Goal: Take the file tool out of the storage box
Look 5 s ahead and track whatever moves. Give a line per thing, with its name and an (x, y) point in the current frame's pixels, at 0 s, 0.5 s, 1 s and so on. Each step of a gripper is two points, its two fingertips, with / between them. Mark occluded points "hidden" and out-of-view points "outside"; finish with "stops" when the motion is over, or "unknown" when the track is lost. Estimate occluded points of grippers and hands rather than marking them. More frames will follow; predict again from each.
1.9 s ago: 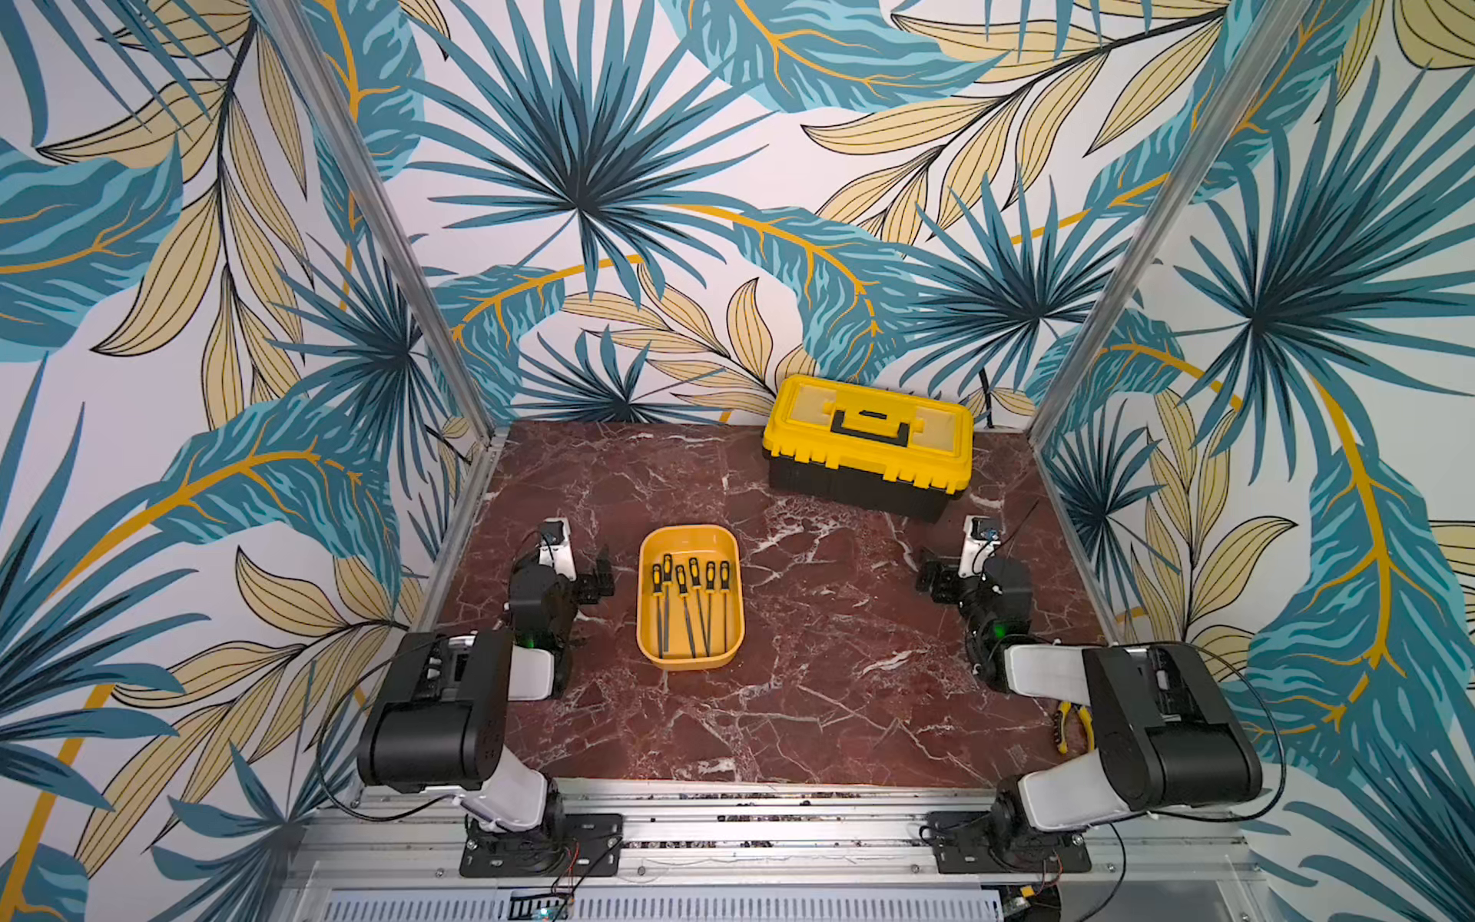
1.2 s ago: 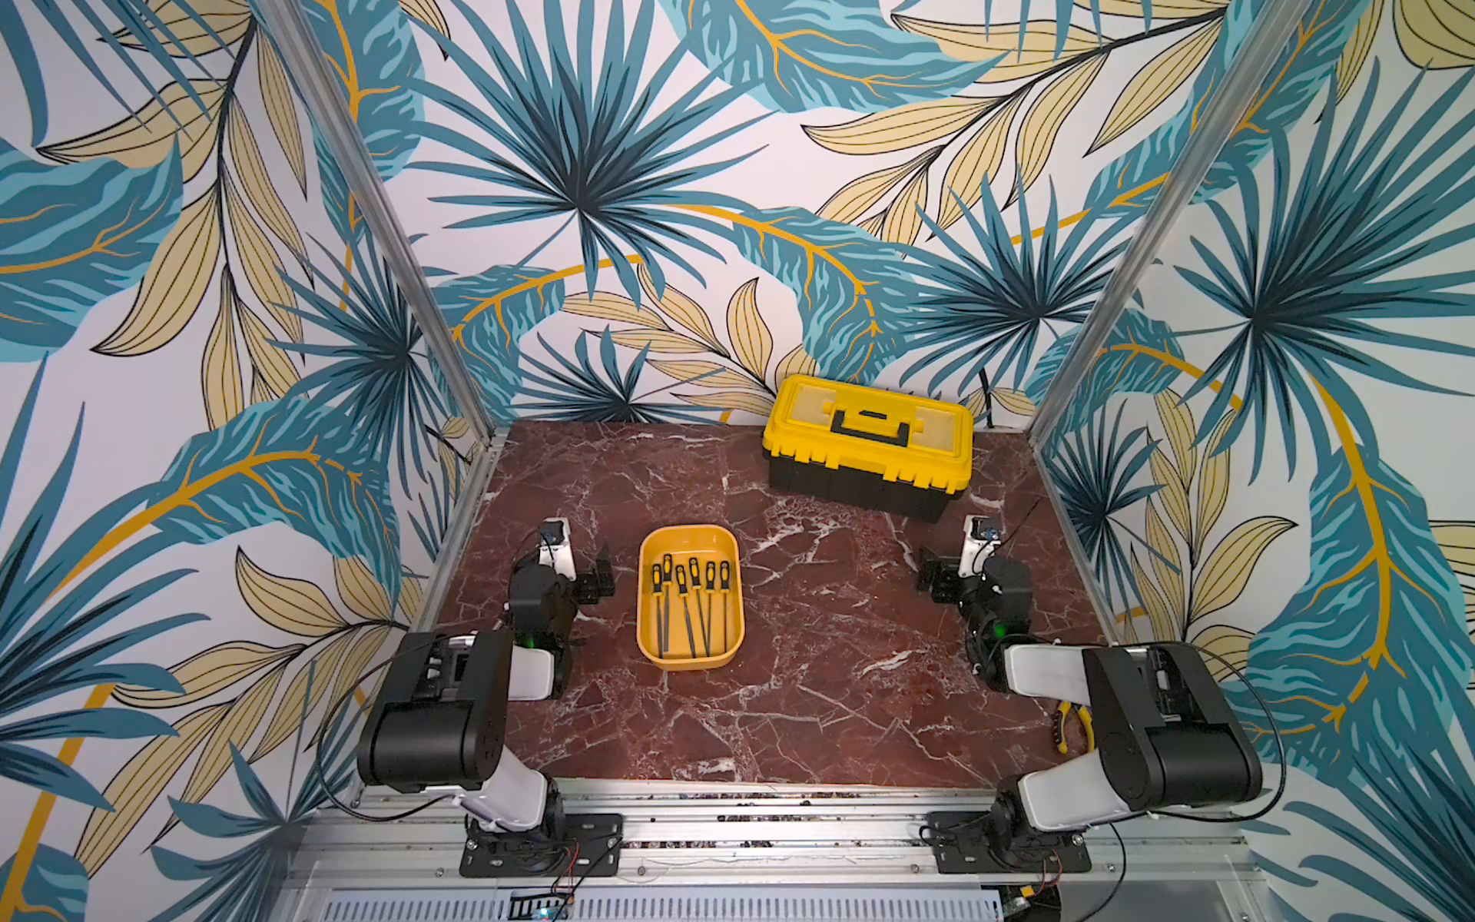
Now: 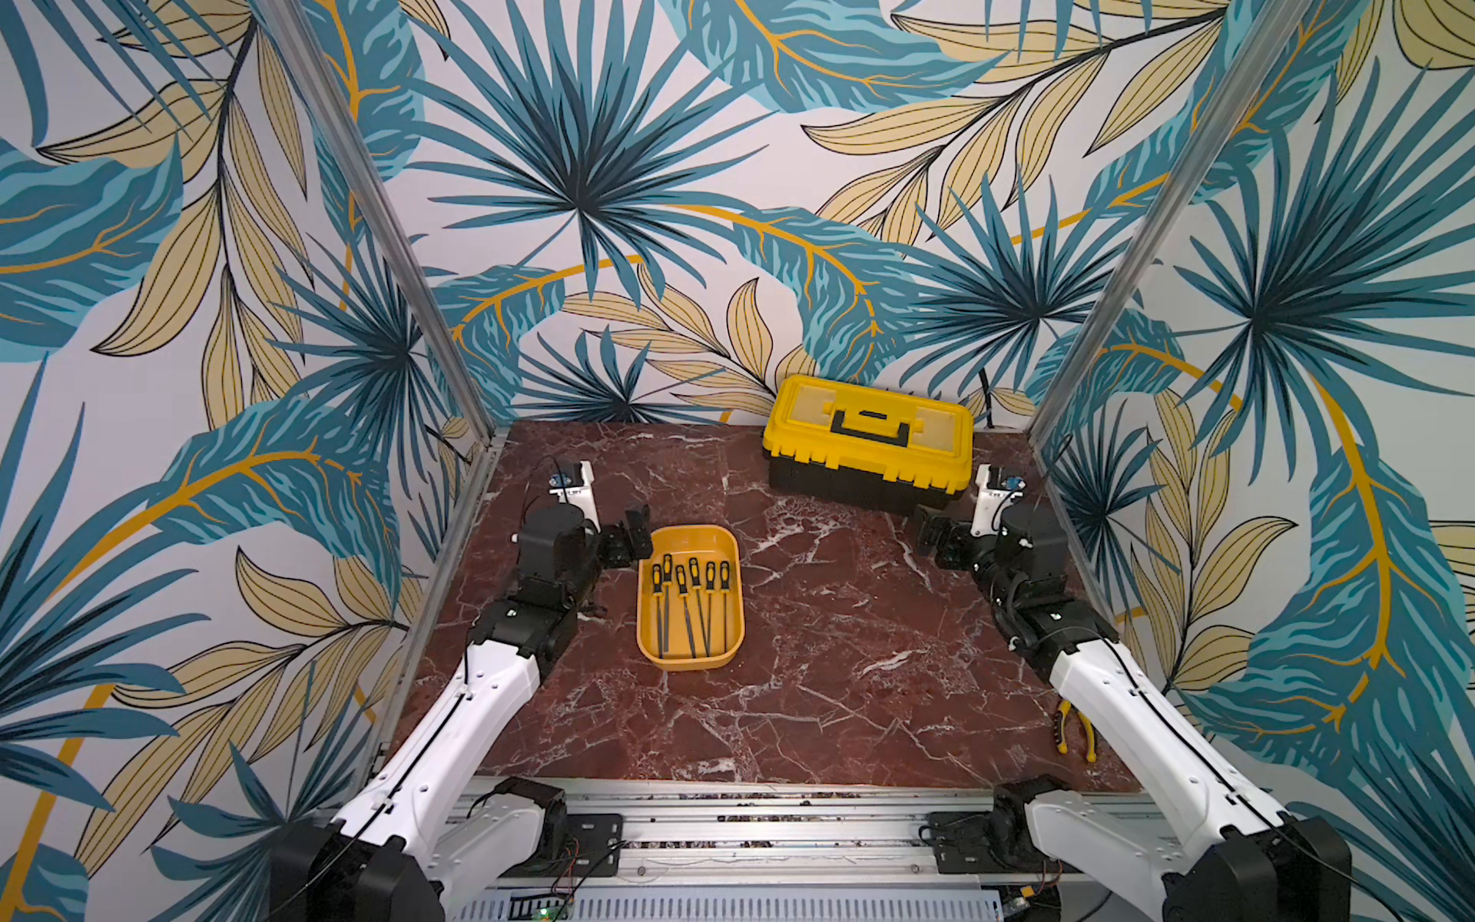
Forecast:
file with black and yellow handle: (685, 609) (685, 609) (685, 609) (685, 609) (685, 609) (682, 609) (685, 609) (688, 609) (691, 604) (696, 600) (720, 599)
left gripper: (643, 514)/(645, 553) (705, 549)/(708, 583) (698, 567)/(694, 585) (691, 576)/(675, 583) (691, 576)/(675, 583) (689, 576)/(677, 581) (689, 576)/(679, 581) (689, 576)/(680, 581) (693, 570)/(684, 575) (709, 550)/(700, 563) (729, 551)/(722, 565)
right gripper: (917, 514)/(917, 553) (880, 560)/(885, 595) (871, 579)/(876, 613) (871, 585)/(876, 620) (871, 588)/(876, 622) (871, 588)/(876, 622) (873, 589)/(877, 625) (875, 591)/(879, 628) (869, 594)/(876, 631) (839, 601)/(852, 634) (770, 617)/(784, 647)

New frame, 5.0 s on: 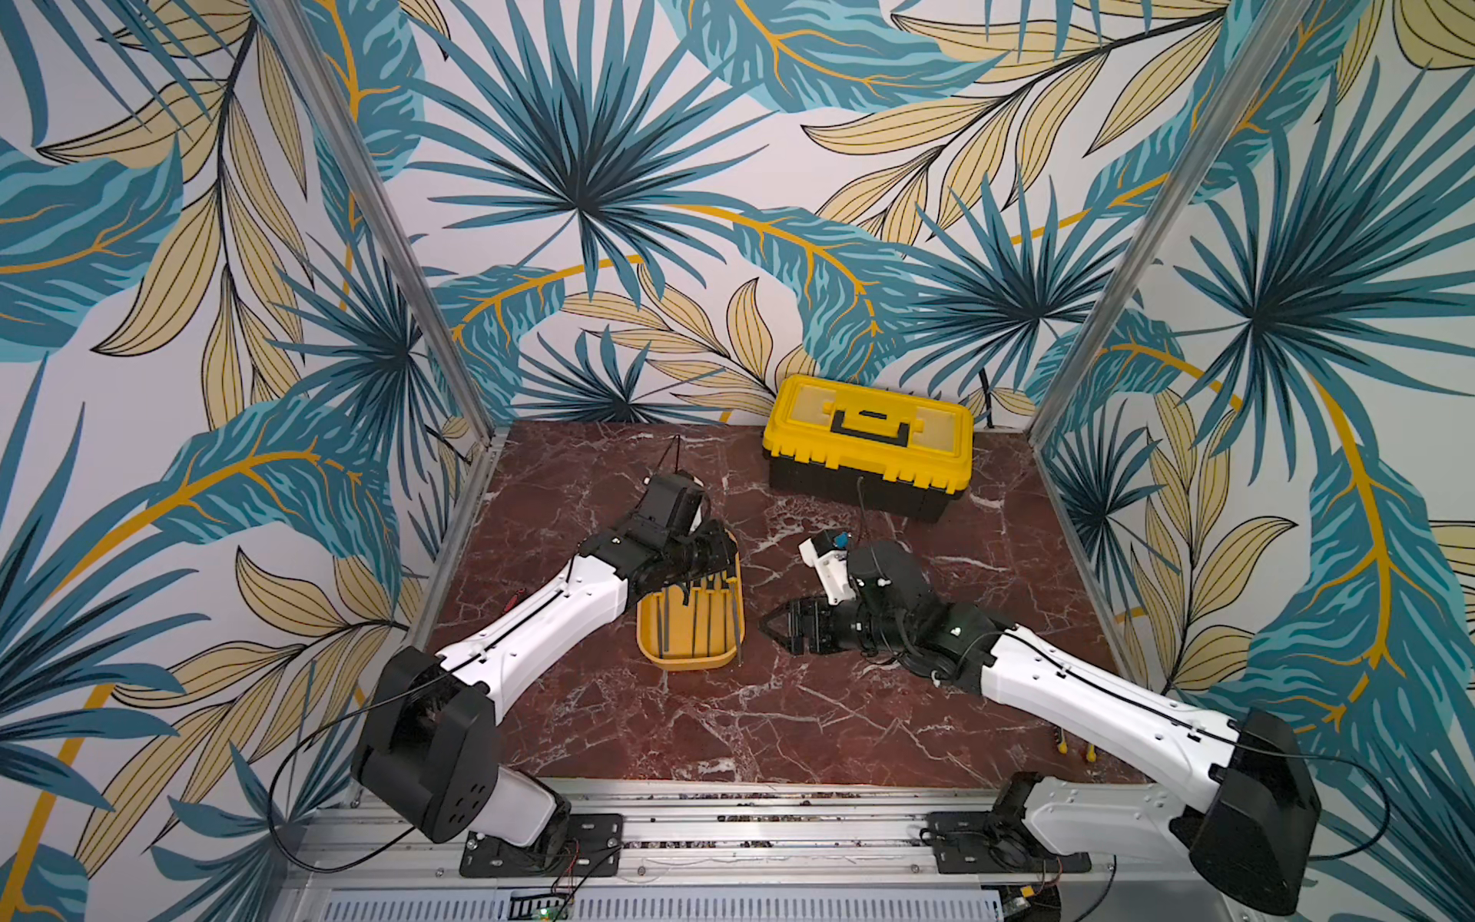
file with black and yellow handle: (721, 599) (732, 598) (738, 597) (742, 598) (744, 599) (746, 599) (760, 604) (818, 606) (893, 606) (908, 594) (908, 590)
right gripper: (765, 618)/(779, 648) (748, 619)/(762, 646) (743, 621)/(756, 645) (746, 623)/(756, 643) (750, 626)/(756, 640) (751, 627)/(756, 638) (762, 628)/(768, 640) (816, 633)/(824, 642) (889, 638)/(898, 645) (903, 631)/(913, 636) (903, 622)/(913, 627)

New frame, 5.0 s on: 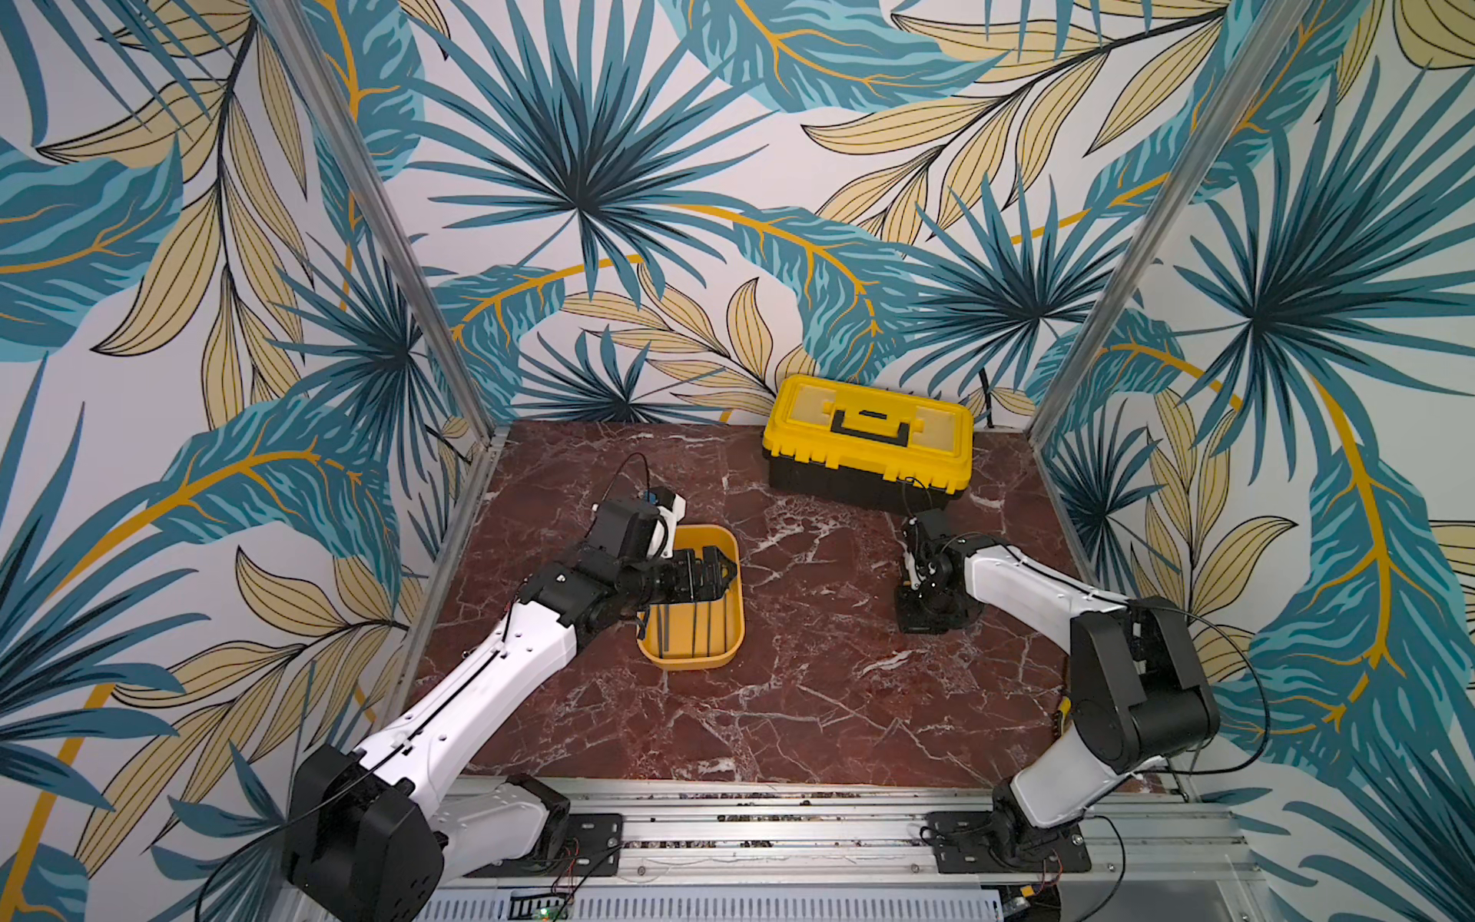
left gripper: (731, 558)/(726, 592) (729, 558)/(724, 592) (728, 558)/(724, 592) (721, 567)/(719, 599) (712, 553)/(694, 569) (707, 568)/(687, 574) (705, 572)/(687, 576) (702, 572)/(690, 576) (701, 572)/(691, 576) (703, 558)/(694, 564) (714, 550)/(705, 559)
right gripper: (903, 622)/(913, 627) (903, 622)/(913, 627) (897, 622)/(920, 629) (903, 602)/(926, 611) (878, 576)/(887, 611) (870, 580)/(882, 615) (864, 588)/(878, 621) (863, 591)/(876, 624) (861, 594)/(874, 626) (843, 602)/(860, 634) (799, 607)/(816, 638)

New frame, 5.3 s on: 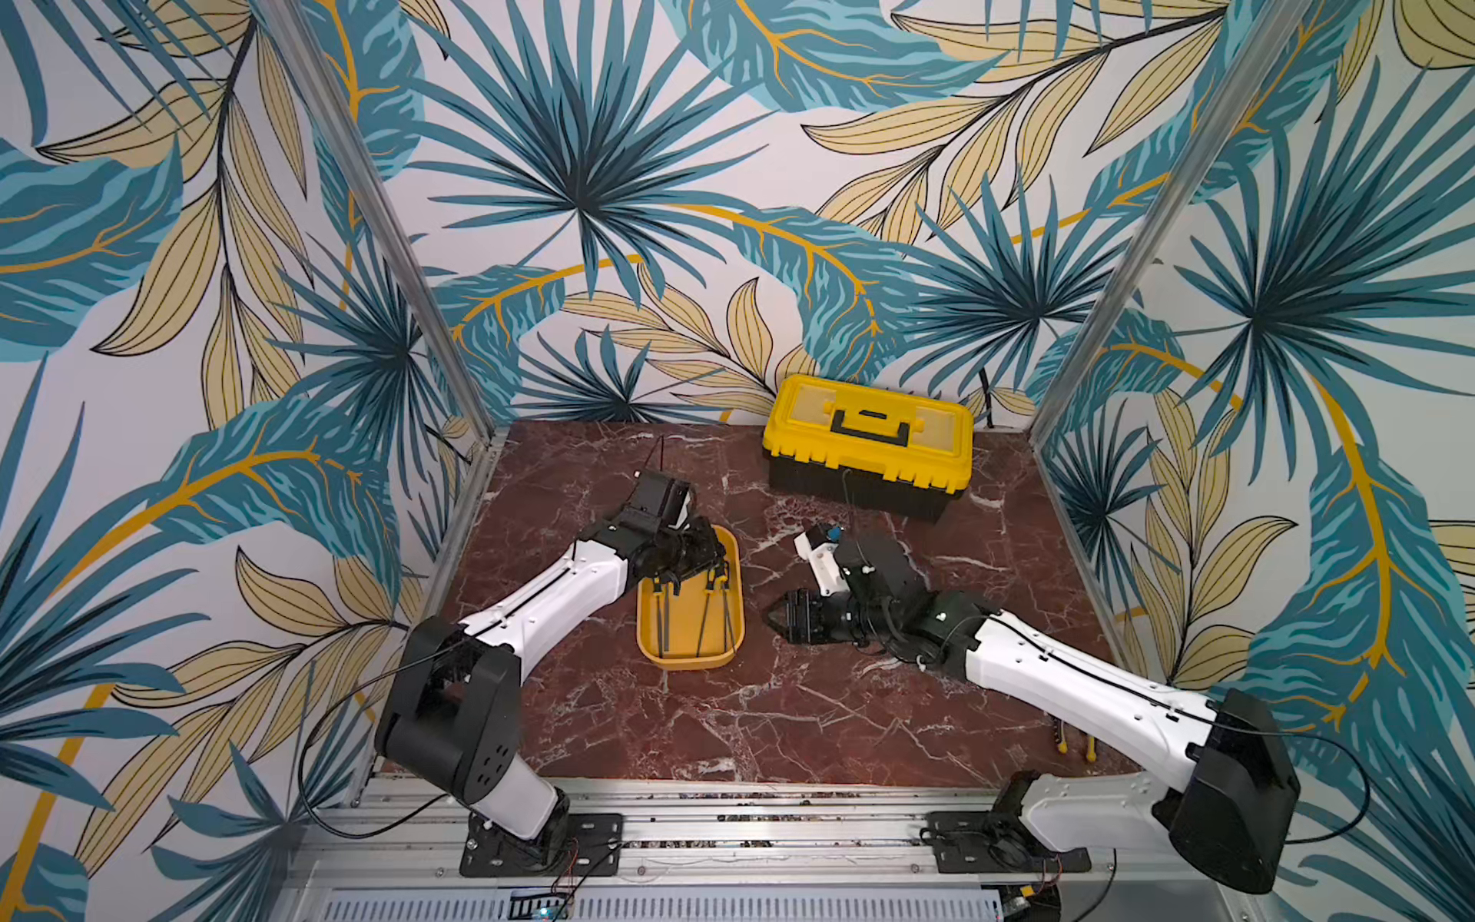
file with black and yellow handle: (721, 595) (732, 590) (735, 590) (738, 590) (741, 590) (784, 591) (841, 597) (877, 604) stops
left gripper: (724, 551)/(714, 562) (728, 546)/(721, 559) (728, 544)/(721, 558) (728, 543)/(721, 559) (731, 541)/(723, 562) (735, 534)/(727, 563) (735, 535)/(729, 568) (731, 545)/(725, 579) (729, 553)/(723, 586) stops
right gripper: (765, 609)/(781, 638) (740, 618)/(755, 640) (735, 625)/(747, 638) (738, 625)/(747, 636) (741, 625)/(750, 636) (784, 635)/(793, 644) (841, 643)/(850, 649) (876, 642)/(885, 647) (875, 640)/(884, 644) stops

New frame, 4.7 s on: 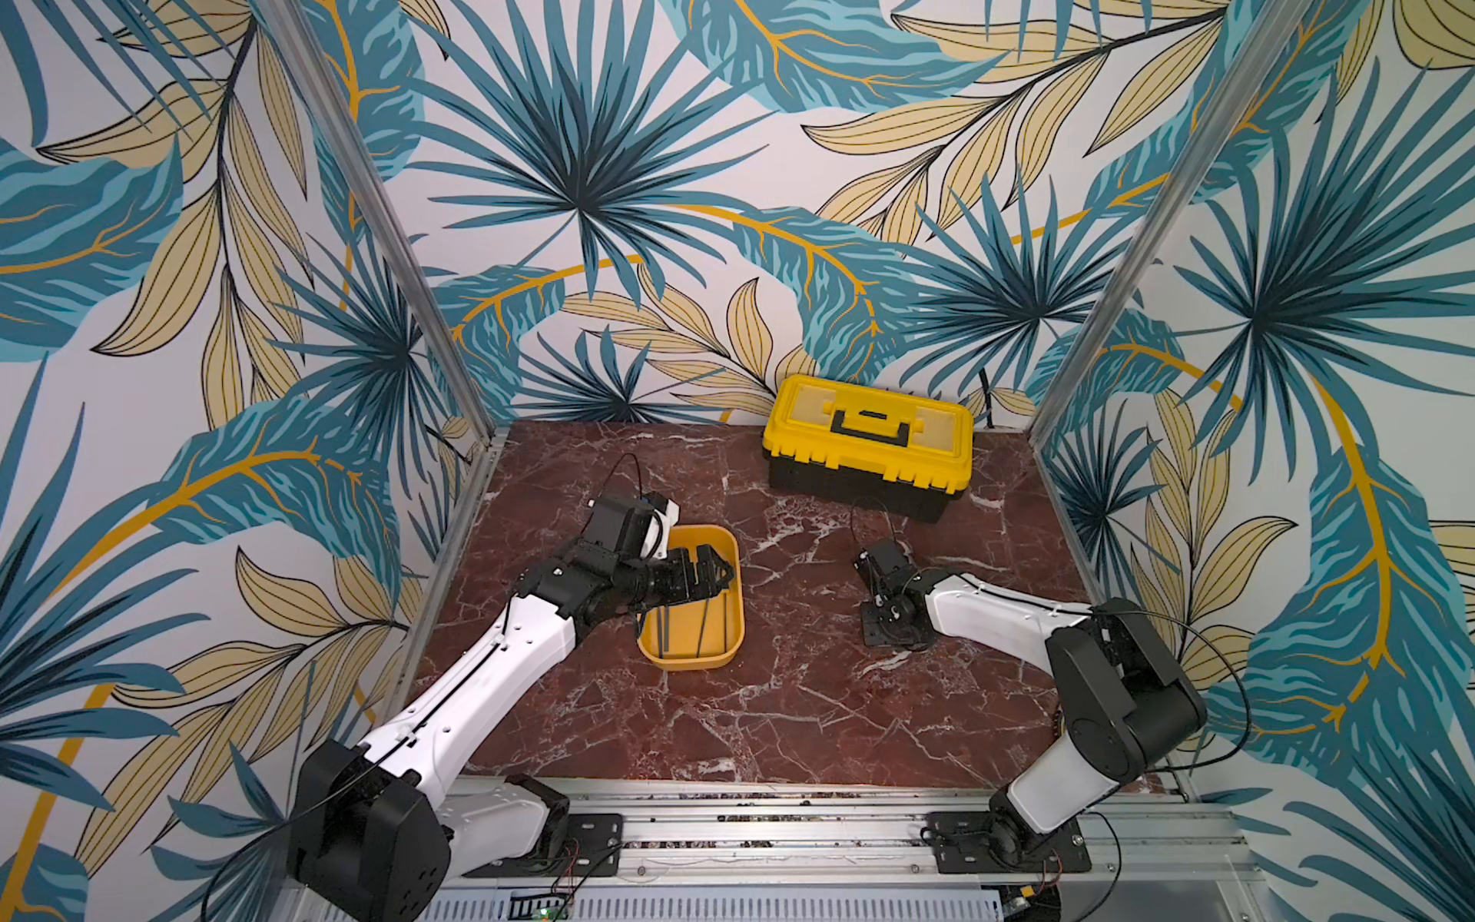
file with black and yellow handle: (705, 606) (705, 606) (705, 606) (705, 606) (705, 606) (705, 606) (709, 606) (712, 606) (705, 606) (714, 593) (735, 590)
left gripper: (726, 560)/(721, 592) (724, 565)/(719, 597) (724, 567)/(719, 599) (724, 561)/(715, 589) (724, 568)/(705, 578) (722, 573)/(703, 578) (718, 576)/(705, 579) (715, 576)/(705, 579) (714, 574)/(705, 579) (722, 550)/(713, 558) (737, 542)/(730, 555)
right gripper: (869, 636)/(883, 641) (864, 634)/(887, 643) (864, 634)/(887, 643) (864, 625)/(885, 639) (843, 594)/(857, 623) (837, 597)/(850, 629) (837, 599)/(850, 632) (837, 599)/(850, 632) (837, 599)/(850, 632) (827, 607)/(843, 639) (787, 607)/(803, 638)

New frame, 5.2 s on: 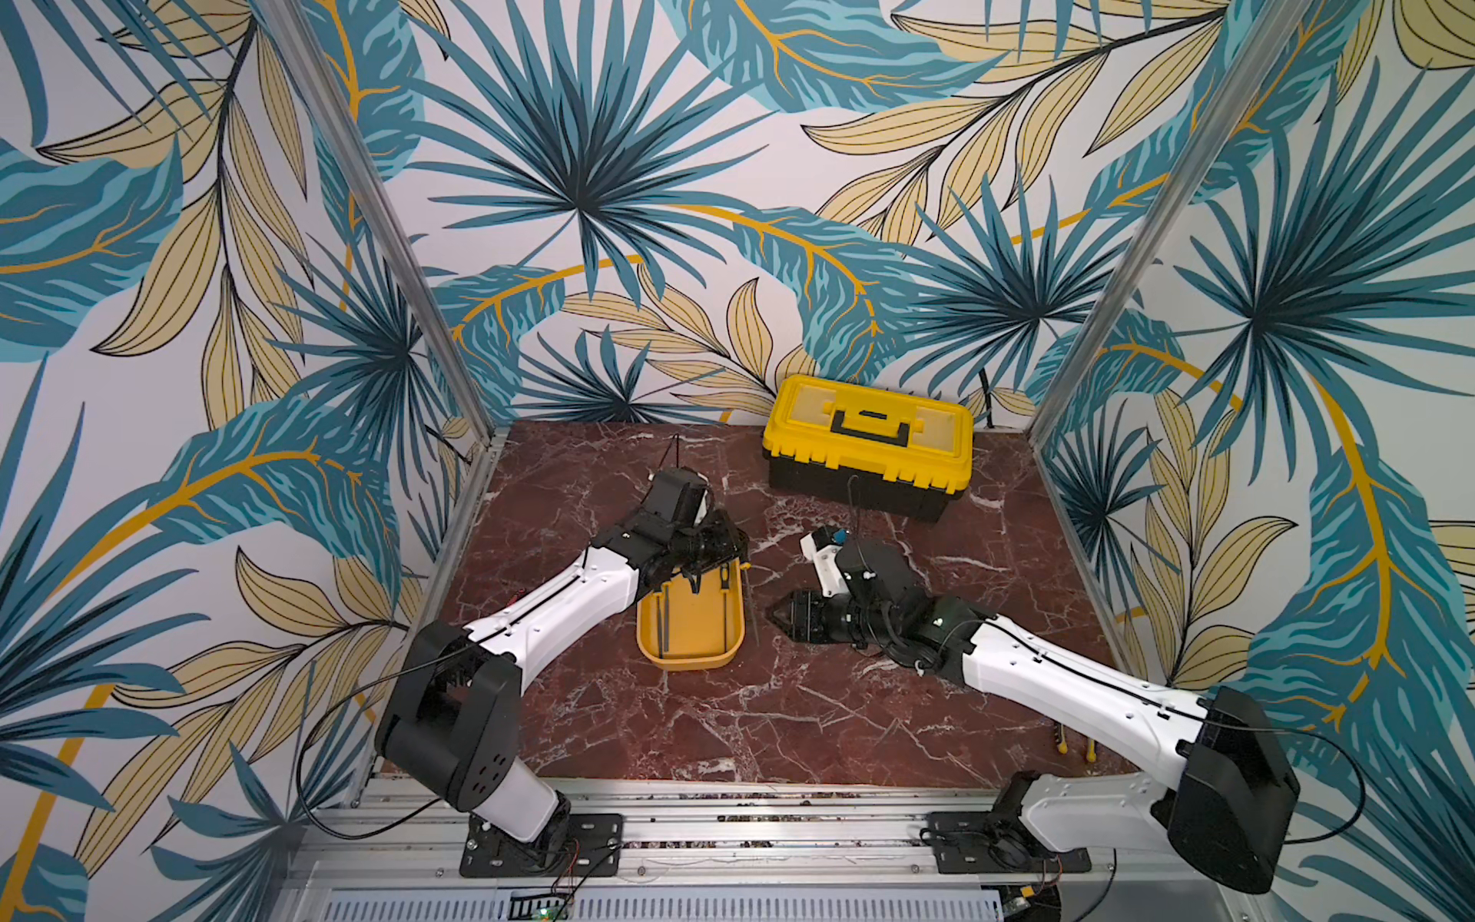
file with black and yellow handle: (744, 590) (756, 590) (758, 590) (759, 590) (766, 589) (795, 587) (830, 595) (842, 600) stops
left gripper: (744, 542)/(737, 556) (751, 537)/(744, 551) (754, 537)/(747, 551) (753, 536)/(746, 552) (749, 527)/(744, 552) (744, 510)/(742, 543) (733, 526)/(731, 558) (731, 532)/(728, 564) stops
right gripper: (767, 606)/(784, 636) (754, 606)/(767, 632) (756, 610)/(765, 627) (757, 615)/(764, 627) (768, 618)/(776, 629) (797, 628)/(806, 636) (830, 631)/(839, 638) (842, 637)/(851, 641) (843, 638)/(852, 643) stops

